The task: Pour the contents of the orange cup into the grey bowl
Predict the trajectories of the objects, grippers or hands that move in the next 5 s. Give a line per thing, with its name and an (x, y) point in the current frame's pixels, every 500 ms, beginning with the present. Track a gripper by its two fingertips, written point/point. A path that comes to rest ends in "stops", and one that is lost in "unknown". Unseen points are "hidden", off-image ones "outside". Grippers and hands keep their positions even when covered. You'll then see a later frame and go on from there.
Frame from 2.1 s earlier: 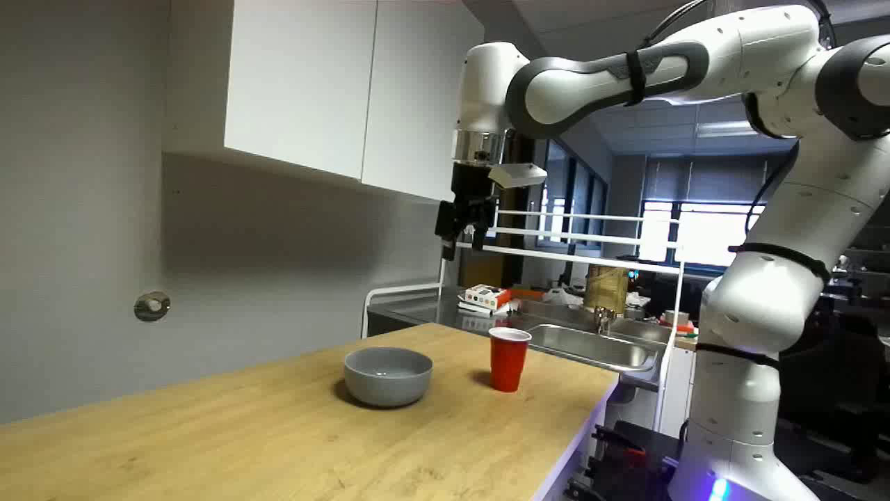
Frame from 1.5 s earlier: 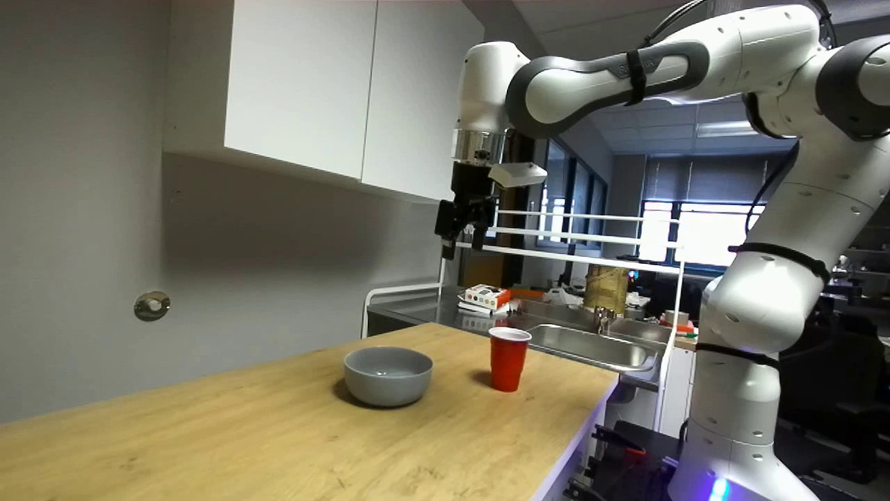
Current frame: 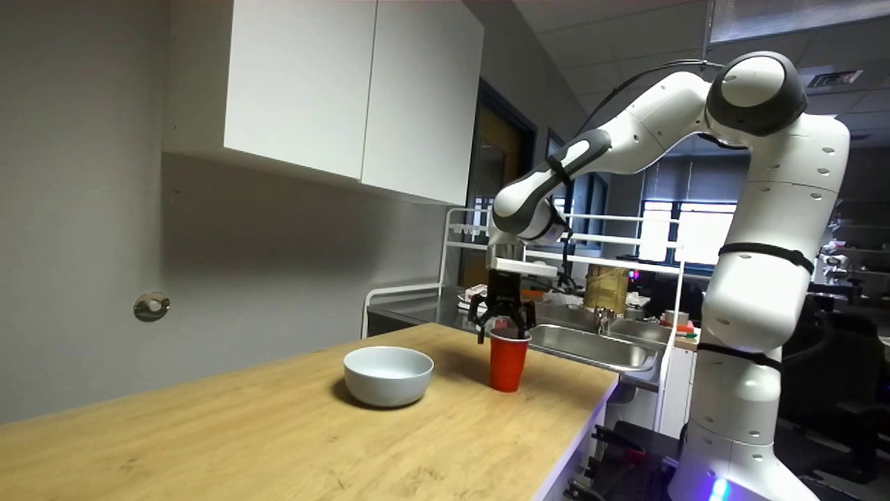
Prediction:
gripper: (519, 345)/(482, 342) (525, 349)/(488, 343) (522, 324)/(486, 315) (539, 330)/(502, 322) (554, 351)/(516, 346) (550, 363)/(523, 359) (530, 363)/(526, 362) (516, 322)/(513, 323) (499, 281)/(493, 282) (516, 289)/(490, 294) (533, 322)/(496, 325)

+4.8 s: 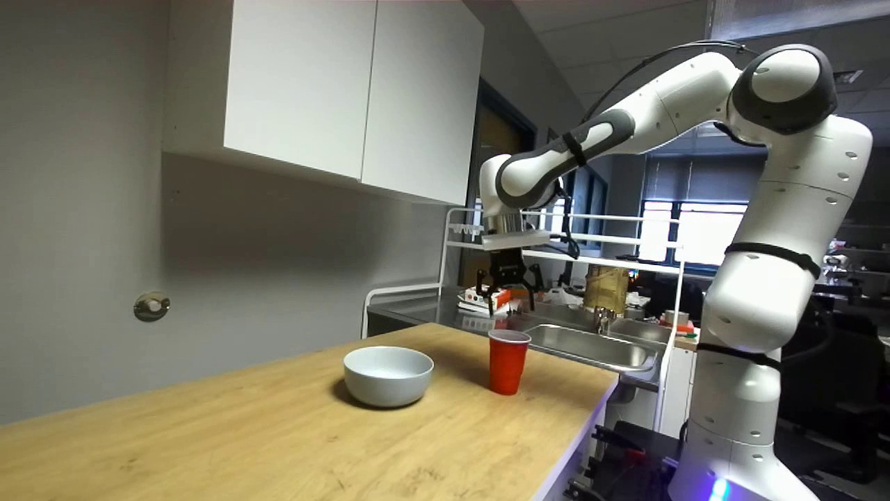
orange plastic cup: (508, 360) (508, 362) (506, 364) (502, 359) (504, 353) (500, 320) (481, 273) (449, 265) hidden hidden hidden
gripper: (530, 308)/(493, 312) (538, 341)/(500, 343) (532, 356)/(504, 356) (520, 361)/(515, 361) (522, 355)/(518, 355) (516, 307)/(514, 307) (497, 255)/(495, 256) (459, 242)/(457, 243) (435, 254)/(433, 256) (432, 267)/(431, 269) (430, 260)/(429, 262)

